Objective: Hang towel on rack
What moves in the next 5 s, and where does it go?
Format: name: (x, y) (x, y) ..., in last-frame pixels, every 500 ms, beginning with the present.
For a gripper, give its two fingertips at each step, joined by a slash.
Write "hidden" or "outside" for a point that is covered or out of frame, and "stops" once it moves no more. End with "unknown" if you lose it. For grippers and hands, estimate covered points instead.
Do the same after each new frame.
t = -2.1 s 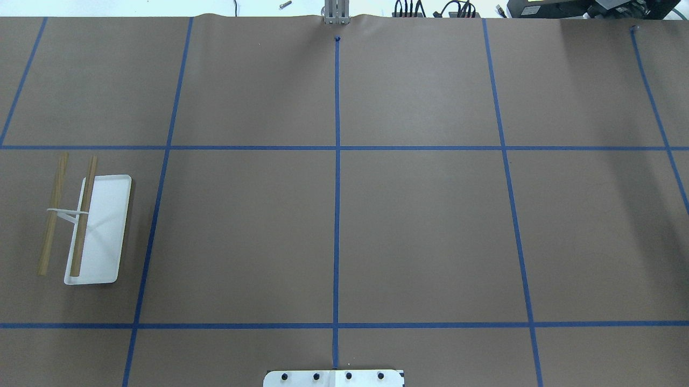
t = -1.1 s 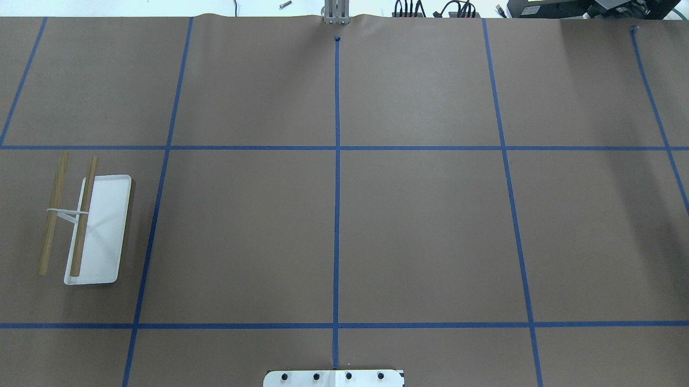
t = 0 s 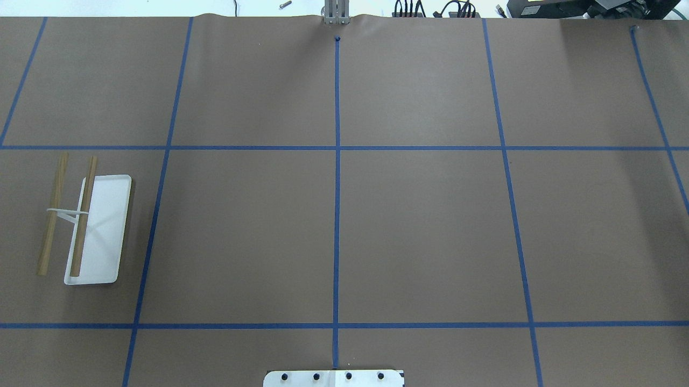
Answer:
robot's right gripper: outside outside outside outside outside outside outside outside outside outside (685, 39)/(685, 39)

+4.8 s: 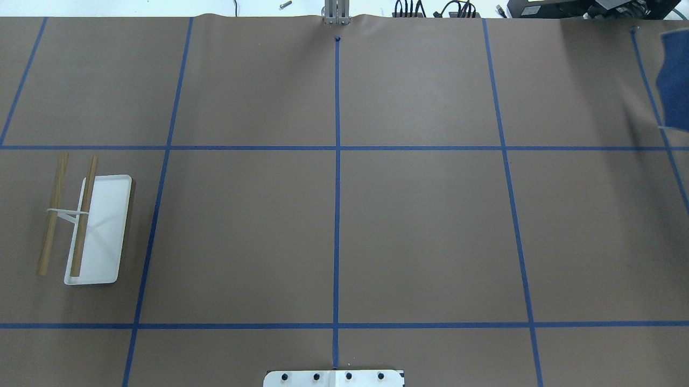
blue and grey towel: (678, 82) (576, 80) (474, 78) (434, 106) (394, 134) (372, 149) (372, 149) (374, 152) (371, 156) (323, 158) (248, 166)
robot's left gripper: outside outside (20, 42)/(62, 34) (170, 59)/(210, 39) (257, 85)/(297, 57) (303, 110)/(343, 80) (315, 115)/(354, 87) (335, 116)/(350, 105) (341, 108)/(341, 108) (312, 115)/(312, 114) (238, 121)/(238, 120)
robot's right gripper: outside (599, 34)/(599, 34) (488, 49)/(489, 49) (418, 92)/(419, 92) (382, 131)/(383, 130) (377, 134)/(377, 133) (377, 133)/(377, 133) (377, 134)/(378, 133) (379, 137)/(384, 133) (430, 145)/(462, 124) (506, 131)/(552, 108)

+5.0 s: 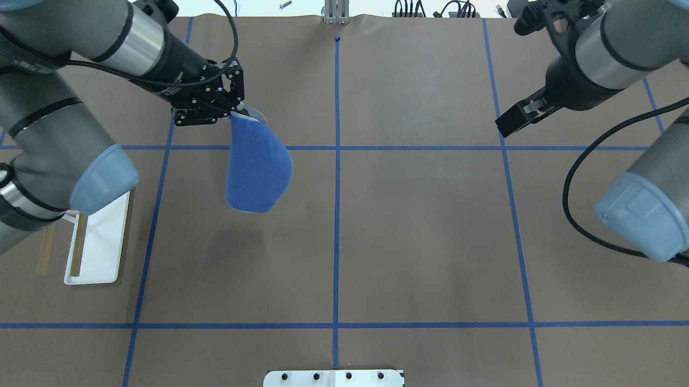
blue and grey towel: (256, 164) (162, 179) (90, 192) (75, 207) (65, 217) (74, 218) stops
robot's left gripper: (245, 119)/(245, 119) (144, 146)/(145, 146) (47, 164)/(48, 164) outside outside outside outside outside outside outside outside
robot's right gripper: (500, 132)/(546, 108) (556, 123)/(606, 110) (559, 125)/(608, 115) (556, 126)/(605, 117) (556, 126)/(605, 117) (579, 129)/(629, 123) (662, 120)/outside outside outside outside outside

